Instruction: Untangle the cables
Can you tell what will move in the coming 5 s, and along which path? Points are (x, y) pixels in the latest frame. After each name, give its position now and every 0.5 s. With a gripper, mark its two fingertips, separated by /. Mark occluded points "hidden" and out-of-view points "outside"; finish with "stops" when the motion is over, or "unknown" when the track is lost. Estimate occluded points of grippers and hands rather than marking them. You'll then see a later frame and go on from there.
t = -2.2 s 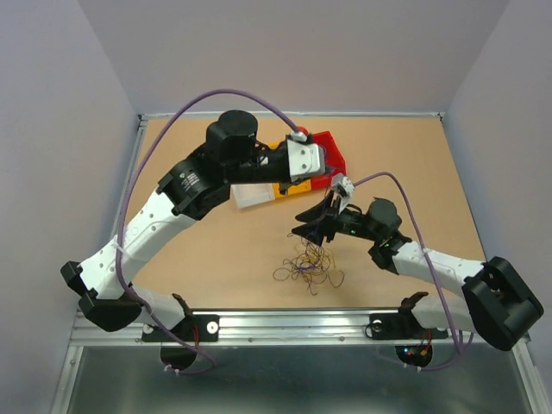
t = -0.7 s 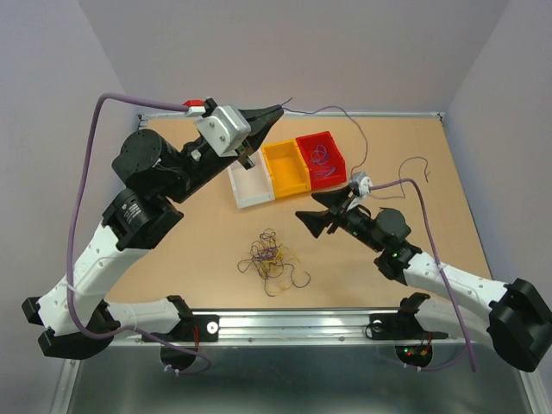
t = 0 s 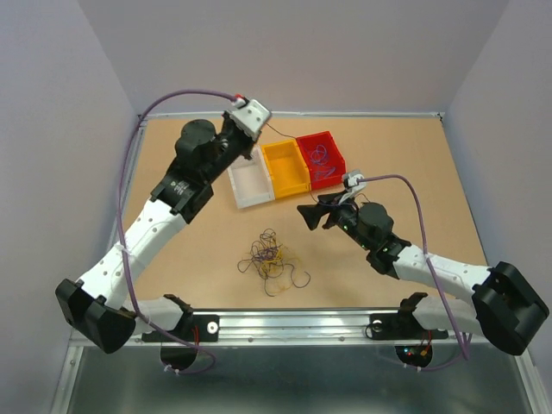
dark purple cable: (310, 175) (285, 144) (260, 142) (221, 133) (138, 127) (205, 129) (231, 111) (259, 110) (248, 139) (253, 156) (247, 162)
robot's left gripper: (262, 120)/(262, 120) (219, 93)/(219, 93) (165, 96)/(165, 96) (156, 106)/(156, 106) (174, 103)/(174, 103) (167, 51)/(167, 51) (202, 16)/(202, 16) (227, 56)/(227, 56) (235, 90)/(235, 90) (228, 117)/(228, 117) (222, 126)/(222, 126)
robot's right gripper: (298, 204)/(317, 196) (301, 202)/(321, 196) (334, 182)/(360, 188) (375, 179)/(397, 195) (385, 181)/(405, 200) (374, 172)/(395, 186) (371, 173)/(391, 185) (369, 171)/(389, 183) (365, 174)/(386, 185) stops

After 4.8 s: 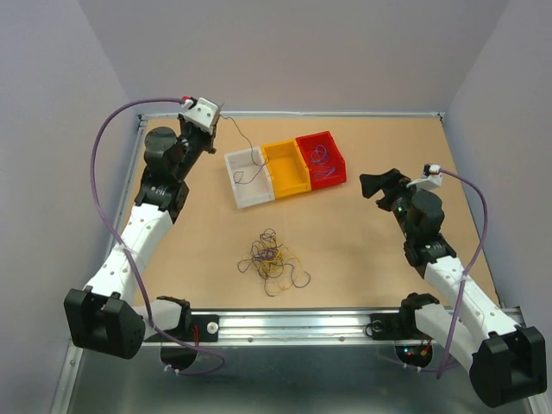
dark purple cable: (248, 157) (247, 170) (248, 172) (250, 179) stops
yellow cable: (273, 261) (273, 261) (273, 261) (273, 261) (273, 261) (273, 261) (273, 261) (273, 261) (278, 257) (300, 217) (299, 208)
yellow cable: (276, 263) (276, 263) (276, 263) (276, 263) (276, 263) (276, 263) (276, 263) (276, 263) (275, 262) (302, 228) (302, 221)
tangle of dark cables: (270, 260) (270, 260) (270, 260) (270, 260) (270, 260) (270, 260) (270, 260) (270, 260) (270, 260) (302, 225) (305, 218)
robot's left gripper: (218, 115)/(218, 115) (226, 138)/(226, 138) (231, 142)/(231, 142) (250, 163)/(250, 163) (250, 176)/(251, 177) (241, 150)/(254, 162) (258, 199)/(267, 217) (263, 198)/(270, 217) (268, 203)/(274, 223) (283, 182)/(284, 211) (288, 192)/(289, 219)
robot's right gripper: (363, 174)/(383, 184) (361, 175)/(381, 184) (361, 175)/(381, 184) (360, 175)/(380, 183) (358, 176)/(378, 184) (336, 191)/(354, 194) (289, 238)/(304, 228) (288, 254)/(294, 250) (290, 231)/(290, 231) (287, 161)/(287, 161) (284, 151)/(284, 151)

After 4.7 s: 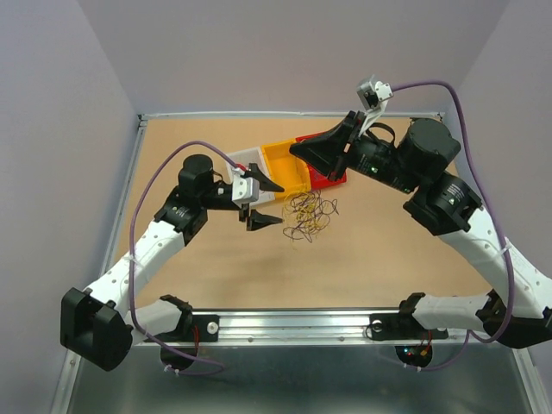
yellow cable: (303, 204) (297, 211) (292, 217) (287, 231) (281, 226) (267, 200) (258, 174) (241, 173) (233, 219) (252, 231) (223, 182)
yellow cable: (306, 216) (299, 224) (291, 232) (283, 243) (287, 233) (299, 212) (323, 198) (332, 206) (257, 251) (257, 271) (291, 249)
tangle of dark cables: (310, 214) (302, 220) (294, 227) (286, 238) (281, 231) (279, 216) (291, 202) (300, 204) (246, 252) (260, 272) (291, 251)
robot's left gripper: (285, 191)/(285, 220) (287, 190)/(288, 218) (288, 204)/(288, 204) (288, 209)/(288, 209) (280, 202)/(280, 202) (247, 170)/(247, 170) (227, 157)/(227, 157) (204, 152)/(204, 152) (237, 206)/(237, 206) (248, 193)/(248, 193) (271, 148)/(271, 148)
robot's right gripper: (289, 147)/(289, 147) (286, 156)/(286, 156) (294, 172)/(294, 172) (293, 211)/(310, 196) (291, 221)/(294, 218) (343, 197)/(343, 197) (407, 192)/(407, 192) (436, 201)/(436, 201) (310, 210)/(334, 194) (277, 265)/(279, 234) (261, 249)/(261, 249)

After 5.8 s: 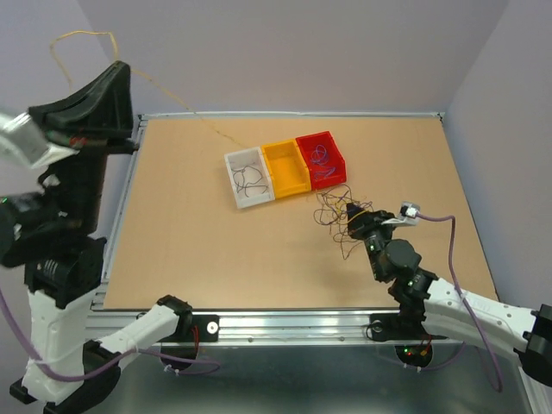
yellow cable: (177, 103) (192, 110) (206, 117) (218, 122) (212, 112) (203, 102) (225, 92) (263, 120) (265, 126) (276, 109) (276, 134)
yellow cable: (345, 214) (333, 222) (322, 230) (312, 236) (314, 236) (315, 238) (318, 241) stops
tangle of dark cables: (341, 218) (329, 226) (317, 233) (307, 240) (307, 240) (313, 242) stops
robot's left gripper: (136, 56)/(136, 56) (152, 41)/(152, 41) (113, 48)/(113, 48) (210, 68)/(210, 68) (197, 43)/(197, 43) outside (214, 52)/(214, 52) (249, 69)/(249, 69) (250, 74)/(250, 74) (257, 44)/(257, 44) (263, 88)/(263, 88)
robot's right gripper: (350, 203)/(350, 203) (358, 202)/(366, 205) (359, 203)/(374, 206) (287, 243)/(304, 222) (259, 240)/(274, 218) (318, 226)/(318, 226) (348, 222)/(371, 228) (346, 195)/(372, 199) (341, 195)/(366, 197) stops

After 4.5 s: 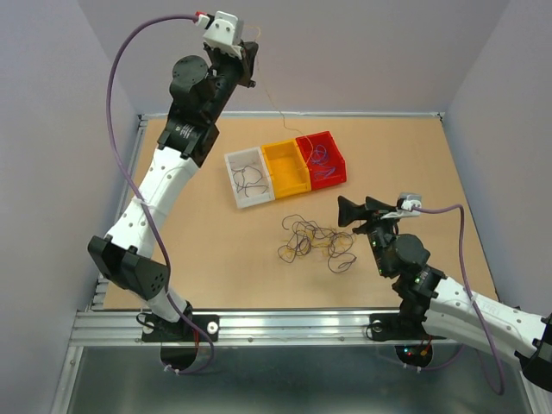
yellow cable: (278, 108) (276, 135) (283, 158) (288, 170) (289, 172) (286, 172) stops
robot's left gripper: (257, 44)/(257, 44) (263, 88)/(263, 88) (278, 125)/(278, 125) (284, 159)/(284, 159) (291, 178)/(294, 181) (284, 154)/(293, 161) (280, 179)/(292, 198) (286, 175)/(295, 193) (289, 190)/(290, 193) (288, 167)/(288, 167) (281, 172)/(284, 174)
robot's right gripper: (340, 195)/(365, 196) (341, 197)/(366, 197) (340, 198)/(364, 197) (340, 198)/(364, 197) (339, 198)/(363, 197) (333, 201)/(358, 200) stops

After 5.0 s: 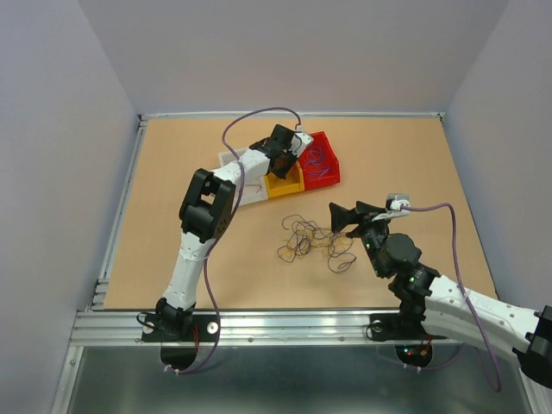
yellow cable: (317, 243) (317, 243) (317, 243) (317, 243) (318, 241) (318, 242) (317, 242) (317, 239) (317, 237) (317, 197) (331, 131)
tangle of dark cables: (317, 242) (317, 242) (317, 242) (317, 242) (318, 242) (318, 242) (317, 242) (318, 242) (319, 241) (305, 214) (297, 205)
robot's left gripper: (281, 172)/(284, 174) (271, 163)/(286, 176) (303, 200)/(310, 220) (304, 204)/(308, 220) (303, 207)/(306, 224) (304, 217)/(306, 235) (309, 225)/(308, 240) (305, 232)/(305, 232) (307, 224)/(307, 224) (322, 166)/(322, 166) (314, 87)/(314, 87)
robot's right gripper: (331, 202)/(356, 201) (331, 203)/(355, 202) (336, 201)/(360, 201) (336, 204)/(361, 203) (419, 194)/(432, 206) (327, 202)/(356, 199) (350, 195)/(377, 198) (360, 193)/(386, 198) (359, 197)/(383, 199) (313, 221)/(334, 209) (309, 214)/(309, 214)

